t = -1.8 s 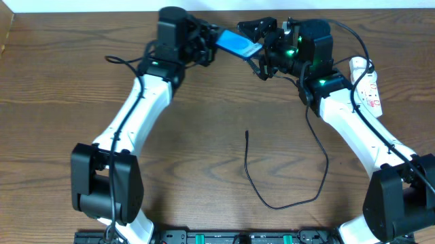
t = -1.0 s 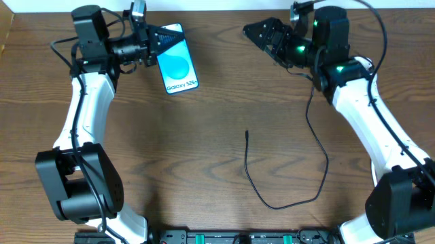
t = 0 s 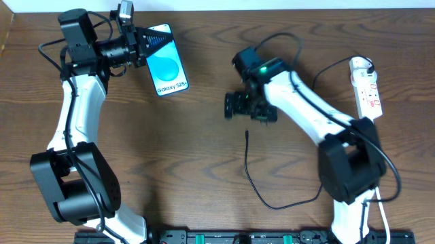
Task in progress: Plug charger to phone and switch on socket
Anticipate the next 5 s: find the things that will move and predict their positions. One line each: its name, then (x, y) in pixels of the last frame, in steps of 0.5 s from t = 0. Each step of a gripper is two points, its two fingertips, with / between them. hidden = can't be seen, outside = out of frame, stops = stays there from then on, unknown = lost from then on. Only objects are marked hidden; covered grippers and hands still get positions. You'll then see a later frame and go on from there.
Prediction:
blue-screen smartphone: (165, 60) (165, 60) (165, 60) (165, 60) (165, 60) (166, 56) (168, 51) (165, 36) (164, 28) (164, 29) (165, 32)
black charger cable: (307, 138) (307, 138) (307, 138) (307, 137) (307, 137) (300, 130) (289, 118) (285, 112) (282, 112) (278, 113) (274, 112)
robot's left gripper: (172, 38)/(172, 38) (172, 38)/(172, 38) (172, 38)/(172, 38) (172, 38)/(172, 38) (172, 38)/(172, 38) (172, 38)/(172, 38) (172, 33)/(172, 33) (166, 6)/(166, 5) outside outside (166, 4)/(166, 4)
robot's right gripper: (229, 116)/(260, 120) (232, 131)/(263, 132) (232, 141)/(257, 142) (239, 142)/(254, 144) (246, 141)/(246, 141) (230, 121)/(230, 121) (217, 81)/(217, 81) (212, 72)/(212, 72) (207, 79)/(207, 79) (192, 93)/(192, 93) (188, 91)/(188, 91)

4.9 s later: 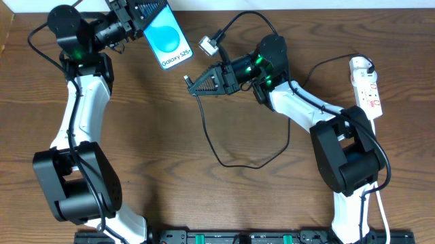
robot's left gripper: (165, 3)/(165, 2) (168, 8)/(168, 8) (168, 9)/(168, 9) (168, 12)/(168, 11) (159, 10)/(159, 10) (165, 11)/(165, 10) stops
robot's right gripper: (191, 92)/(191, 92) (183, 90)/(183, 90) (183, 88)/(183, 88) (182, 88)/(182, 88) (182, 88)/(182, 88) (182, 88)/(182, 88) (182, 88)/(182, 88) (182, 87)/(182, 87) (184, 86)/(184, 86) stops

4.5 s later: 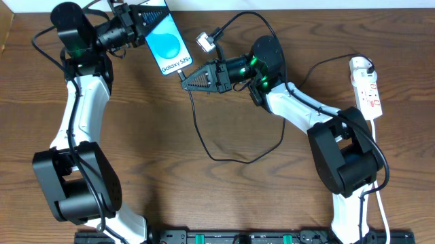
blue-screen smartphone: (167, 39) (167, 39) (169, 40) (168, 43) (163, 46) (170, 48) (183, 55) (221, 91) (238, 113) (238, 118) (238, 119)
black charger cable: (271, 110) (271, 110) (271, 110) (270, 111) (268, 112) (271, 114) (275, 118) (290, 135) (298, 143) stops
robot's left gripper: (169, 12)/(169, 12) (168, 11)/(168, 11) (172, 14)/(172, 13) (175, 20)/(175, 20) (168, 22)/(168, 22) (168, 23)/(168, 22) (194, 33)/(194, 33) (233, 75)/(233, 75) (248, 103)/(249, 103) (244, 106)/(245, 106) (243, 107)/(249, 104)
robot's right gripper: (184, 85)/(184, 85) (183, 83)/(183, 83) (183, 85)/(183, 85) (185, 79)/(183, 73) (205, 59)/(211, 66) (231, 67)/(246, 79) (264, 47)/(292, 59) (278, 41)/(309, 52) stops

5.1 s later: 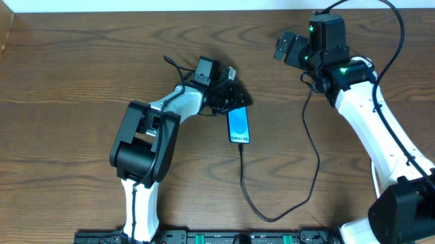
robot's left gripper: (243, 107)/(250, 103) (235, 108)/(250, 101) (227, 106)/(245, 99) (223, 105)/(244, 98) (190, 100)/(213, 93) (138, 77)/(169, 69) (127, 77)/(161, 70) stops
robot's right gripper: (280, 41)/(311, 52) (280, 41)/(311, 53) (280, 42)/(311, 53) (280, 43)/(311, 54) (280, 45)/(311, 55) (280, 47)/(312, 57) (276, 51)/(309, 55) (334, 31)/(371, 31) (393, 35)/(429, 37) (364, 65)/(389, 71) (360, 68)/(385, 74)

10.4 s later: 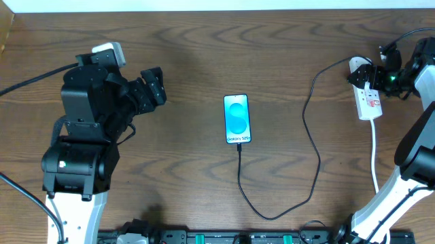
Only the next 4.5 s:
robot's left gripper: (127, 77)/(161, 70) (127, 77)/(161, 70) (127, 77)/(161, 70) (127, 77)/(161, 70) (127, 77)/(161, 70) (127, 77)/(161, 70) (127, 77)/(161, 70) (127, 77)/(161, 70) (127, 77)/(161, 70) (122, 113)/(155, 105)
robot's right gripper: (349, 78)/(372, 84) (348, 78)/(372, 84) (348, 79)/(372, 85) (347, 81)/(371, 87) (346, 84)/(369, 91) (360, 84)/(389, 94) (392, 57)/(431, 68) stops

